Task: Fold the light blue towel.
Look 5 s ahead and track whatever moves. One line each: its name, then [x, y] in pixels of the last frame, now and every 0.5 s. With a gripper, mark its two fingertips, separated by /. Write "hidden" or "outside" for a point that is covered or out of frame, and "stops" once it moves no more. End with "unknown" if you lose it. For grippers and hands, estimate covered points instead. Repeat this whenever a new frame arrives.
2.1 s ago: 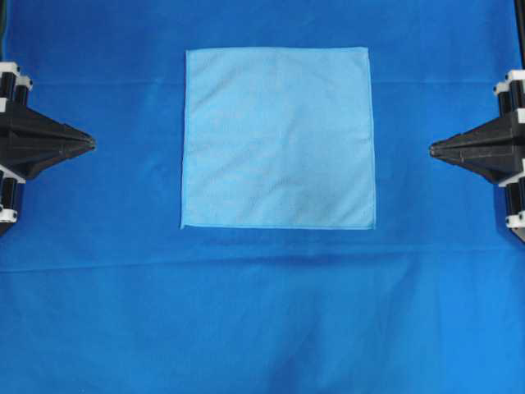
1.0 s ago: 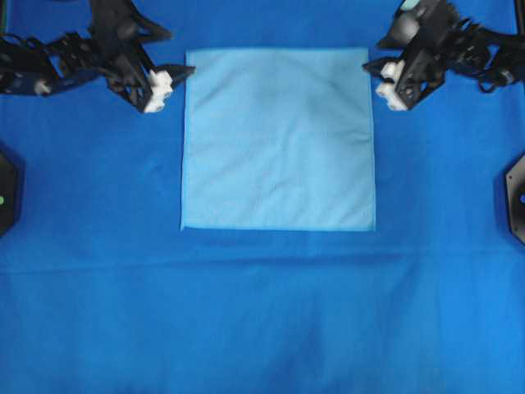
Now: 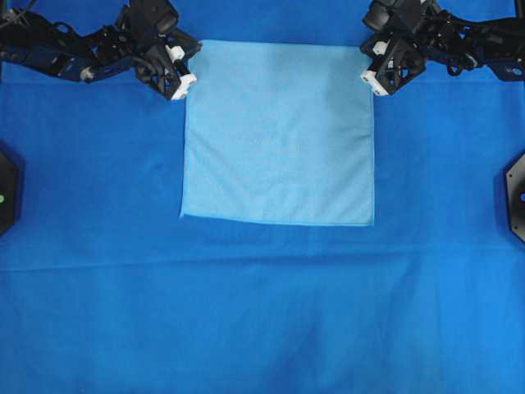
light blue towel: [278, 134] [278, 132] [278, 147] [278, 171] [278, 180] [279, 181] [279, 182] [280, 182] [280, 180] [282, 173] [287, 157]
robot's left gripper: [197, 51]/[199, 54] [193, 42]/[195, 45] [191, 80]/[193, 84] [190, 180]/[190, 184] [187, 205]/[187, 209] [191, 185]/[189, 227] [189, 153]/[191, 200] [195, 128]/[202, 171] [192, 125]/[199, 162] [197, 143]/[197, 147] [197, 124]/[198, 128]
robot's right gripper: [359, 50]/[367, 40] [359, 41]/[367, 30] [361, 75]/[367, 63] [367, 160]/[371, 146] [368, 188]/[371, 174] [365, 200]/[374, 166] [364, 174]/[378, 131] [354, 149]/[371, 109] [353, 152]/[369, 114] [359, 140]/[364, 127] [371, 121]/[377, 105]

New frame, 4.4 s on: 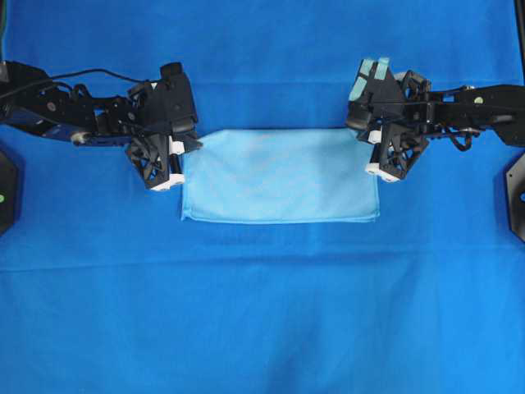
light blue towel: [281, 176] [286, 160] [292, 144] [298, 130] [305, 121] [340, 122] [355, 126] [321, 133] [309, 135] [299, 133] [294, 134]
robot's left gripper: [196, 143]/[197, 147] [198, 131]/[199, 135] [196, 120]/[196, 124] [219, 163]/[219, 167] [300, 194]/[300, 199] [347, 196]/[346, 201] [389, 209]/[389, 214] [292, 222]/[292, 226] [279, 221]/[279, 231] [274, 212]/[273, 262] [228, 163]/[227, 220]
robot's right gripper: [359, 140]/[364, 126] [367, 125]/[373, 110] [390, 113]/[397, 96] [372, 76]/[379, 60] [315, 9]/outside [325, 10]/outside [356, 25]/[365, 10] [286, 38]/[293, 24] [283, 38]/[289, 23] [277, 43]/outside [309, 64]/[325, 14]

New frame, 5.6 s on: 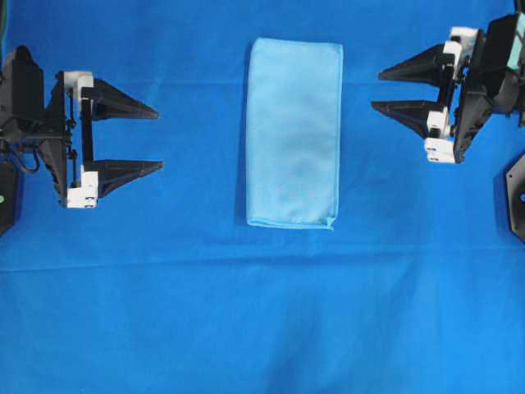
light blue towel: [294, 134] [294, 134] [294, 134] [294, 134] [293, 132] [294, 125] [294, 127] [293, 143] [292, 159] [292, 165] [291, 165]
robot's left gripper: [157, 114]/[161, 170] [165, 109]/[170, 164] [223, 45]/[243, 90] [248, 32]/[270, 68] [249, 46]/[262, 65] [258, 56]/[260, 59] [264, 35]/[265, 39] [264, 82]/[265, 87] [251, 169]/[251, 173] [247, 176]/[247, 180] [248, 156]/[246, 201]
robot's right gripper: [370, 113]/[383, 64] [361, 114]/[374, 66] [338, 60]/[359, 21] [324, 64]/[344, 30] [318, 62]/[332, 38] [326, 59]/[333, 47] [334, 36]/[343, 23] [337, 83]/[345, 69] [338, 154]/[343, 140] [330, 173]/[335, 158] [322, 197]/[334, 155]

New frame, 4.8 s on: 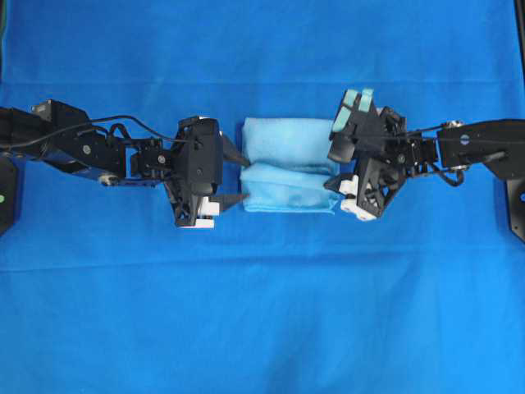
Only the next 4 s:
robot's left gripper: [249, 164]/[248, 198] [228, 145]/[226, 193] [144, 127]/[143, 180] [89, 130]/[87, 182] stops
robot's right gripper: [322, 193]/[336, 152] [334, 190]/[346, 144] [398, 160]/[408, 105] [443, 155]/[452, 103] [440, 152]/[450, 102] [440, 152]/[450, 103] stops

